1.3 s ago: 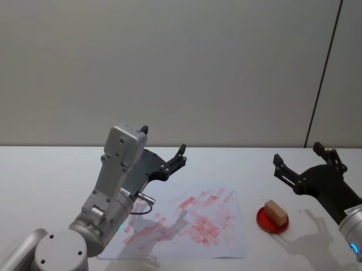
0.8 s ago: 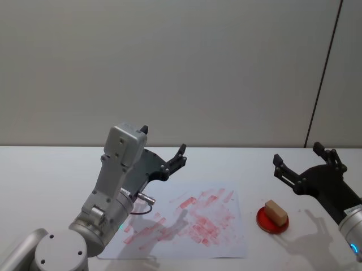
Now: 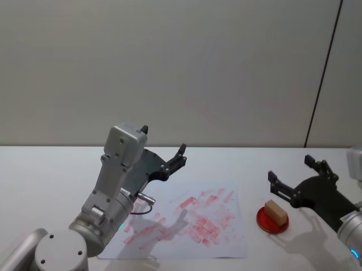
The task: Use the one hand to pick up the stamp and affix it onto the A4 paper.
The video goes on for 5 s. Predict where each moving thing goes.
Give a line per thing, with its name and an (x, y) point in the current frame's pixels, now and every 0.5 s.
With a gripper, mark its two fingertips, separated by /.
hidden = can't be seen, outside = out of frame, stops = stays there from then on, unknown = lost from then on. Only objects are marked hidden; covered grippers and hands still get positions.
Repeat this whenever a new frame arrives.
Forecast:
wooden stamp: (276, 213) (276, 213) (276, 213) (276, 213) (274, 209) (263, 200) (249, 202) (244, 215) (239, 228) (236, 233) (237, 228)
robot's right gripper: (268, 180)/(302, 165) (265, 204)/(295, 186) (263, 219)/(291, 201) (266, 222)/(282, 211) (271, 217)/(277, 213) (260, 205)/(267, 201) (240, 210)/(246, 205) (232, 227)/(238, 221) (233, 241)/(238, 235) stops

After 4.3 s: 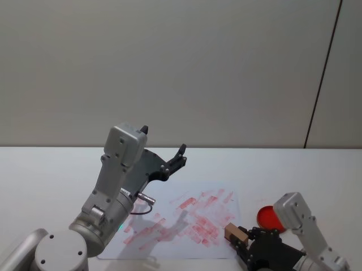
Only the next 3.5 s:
wooden stamp: (236, 235) (237, 230) (244, 213) (261, 195) (273, 199) (275, 206) (276, 212) (276, 212)
robot's right gripper: (233, 245)/(239, 239) (233, 247)/(238, 241) (238, 218)/(244, 213) (256, 200)/(262, 195) (270, 206)/(276, 202) (272, 213)/(278, 208) (270, 220)/(279, 213) (264, 214)/(287, 199)

